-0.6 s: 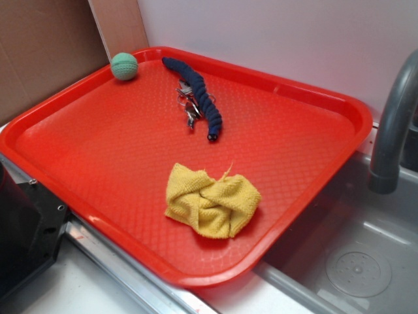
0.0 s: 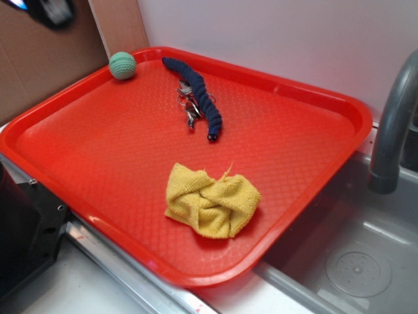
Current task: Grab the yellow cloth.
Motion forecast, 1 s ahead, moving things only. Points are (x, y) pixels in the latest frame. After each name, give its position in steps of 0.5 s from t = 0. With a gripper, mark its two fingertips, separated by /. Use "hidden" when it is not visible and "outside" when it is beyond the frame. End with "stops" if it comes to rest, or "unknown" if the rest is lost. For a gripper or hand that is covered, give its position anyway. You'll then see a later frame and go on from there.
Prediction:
yellow cloth: (212, 202) (212, 202) (224, 207)
robot's right gripper: (32, 12)/(59, 28) (177, 147)/(184, 196) (220, 199)/(222, 245)

